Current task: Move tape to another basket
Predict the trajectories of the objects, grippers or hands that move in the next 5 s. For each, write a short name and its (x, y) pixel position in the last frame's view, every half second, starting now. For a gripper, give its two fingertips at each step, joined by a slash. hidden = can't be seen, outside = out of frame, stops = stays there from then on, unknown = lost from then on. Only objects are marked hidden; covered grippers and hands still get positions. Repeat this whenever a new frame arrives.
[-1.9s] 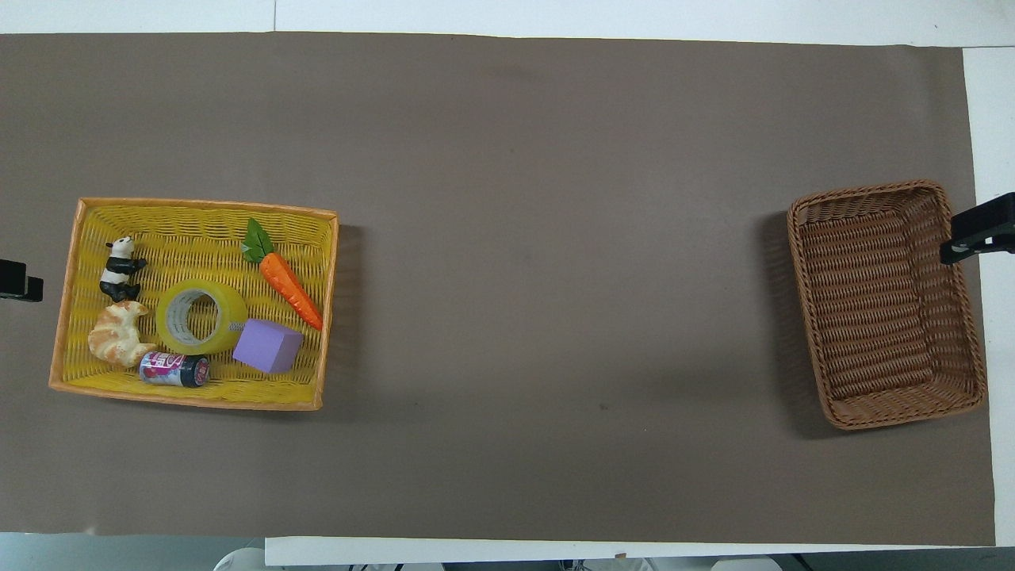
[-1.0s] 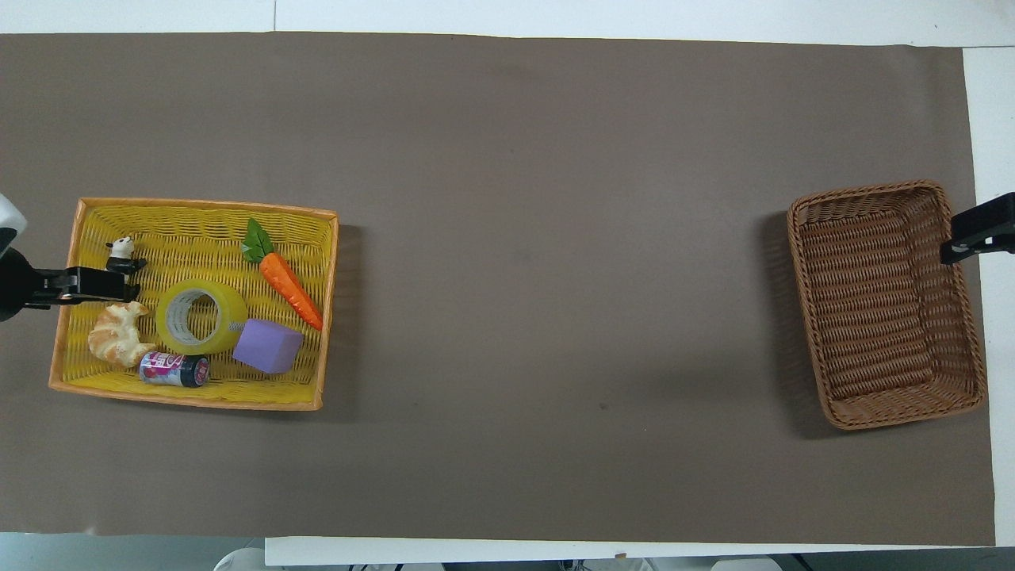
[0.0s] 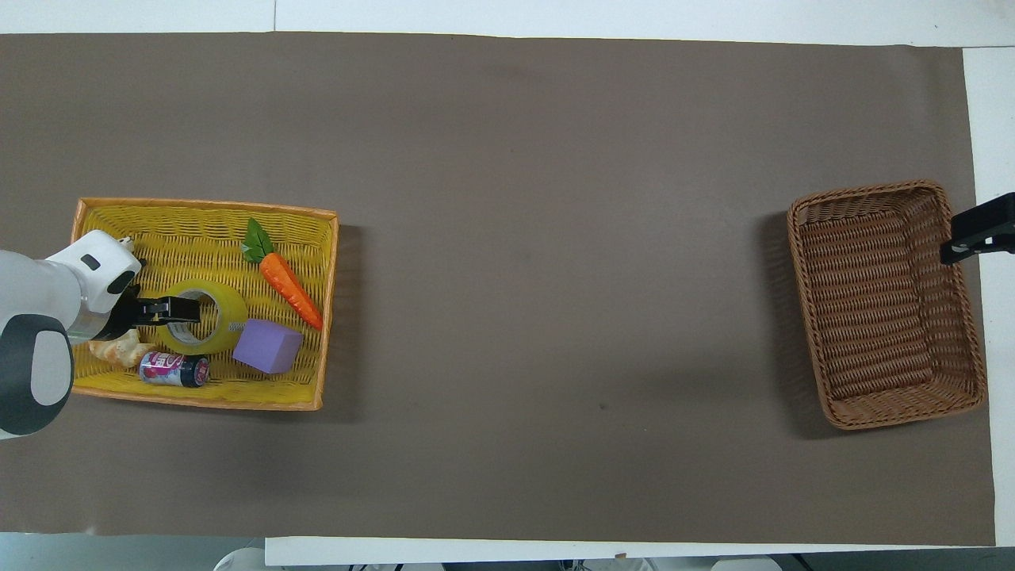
yellow tape roll: (201, 317) (201, 317) (201, 317) (201, 317) (201, 317) (201, 317) (215, 297) (271, 245) (348, 242) (387, 244) (402, 254)
robot's left gripper: (191, 314)/(132, 320) (195, 316)/(137, 323) (199, 321)/(144, 327) (201, 319)/(147, 325) (207, 324)/(154, 330) (201, 323)/(165, 327) (180, 297)/(167, 298) (208, 236)/(192, 238) (331, 246)/(316, 248) (365, 248)/(350, 249) (372, 254)/(357, 255)
robot's right gripper: outside/(948, 255) outside/(948, 255) outside/(948, 255) outside/(948, 255) outside/(948, 255) outside/(948, 255) outside/(948, 255) outside/(948, 255) outside/(948, 255) outside/(947, 255) (889, 248)/(834, 241)

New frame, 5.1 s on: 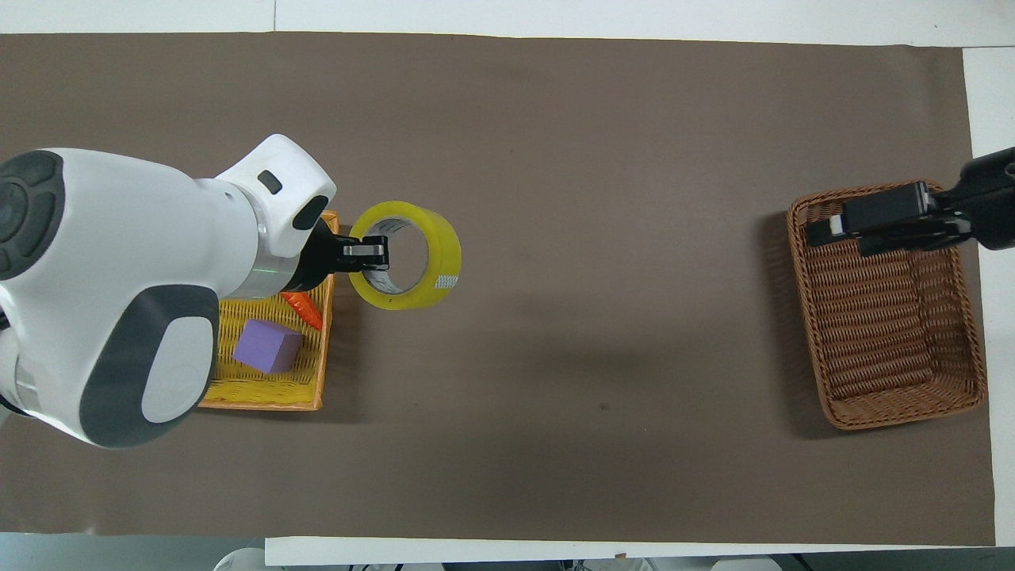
yellow tape roll: (404, 255) (443, 265) (447, 266) (447, 268) (447, 268) (447, 267) (447, 266) (447, 266) (447, 266) (449, 265) (463, 257)
robot's left gripper: (382, 257)/(366, 258) (416, 263)/(401, 263) (423, 265)/(407, 265) (422, 267)/(407, 268) (422, 267)/(407, 268) (422, 267)/(407, 268) (422, 267)/(407, 268) (422, 267)/(407, 268) (422, 267)/(407, 268) (431, 264)/(394, 267) (320, 229)/(250, 249)
robot's right gripper: (851, 245)/(804, 235) (651, 212)/(616, 199) (579, 222)/(546, 217) (538, 240)/(500, 230) (519, 252)/(480, 241) (506, 255)/(466, 243) (501, 260)/(461, 248) (496, 261)/(460, 251) (485, 259)/(462, 253) (487, 260)/(464, 254) (505, 254)/(483, 246)

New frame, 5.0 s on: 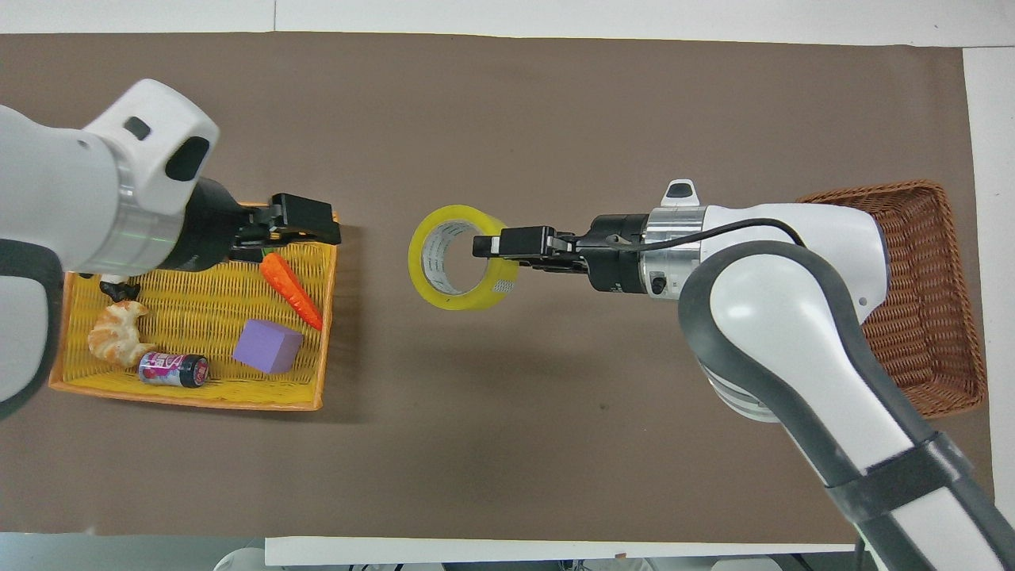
yellow tape roll: (463, 257) (626, 239) (773, 269) (866, 309) (882, 318) (871, 316) stops
robot's left gripper: (317, 228)/(247, 248) (109, 209)/(43, 240) (88, 213)/(21, 241) (77, 222)/outside (75, 228)/outside (79, 234)/outside stops
robot's right gripper: (506, 253)/(484, 246) (643, 237)/(631, 227) (841, 274)/(838, 264) (918, 313)/(913, 310) (905, 310)/(899, 309) (890, 308)/(883, 308) (897, 302)/(884, 305) (932, 284)/(902, 296) (974, 257)/(919, 269) outside/(948, 271) outside/(962, 252)

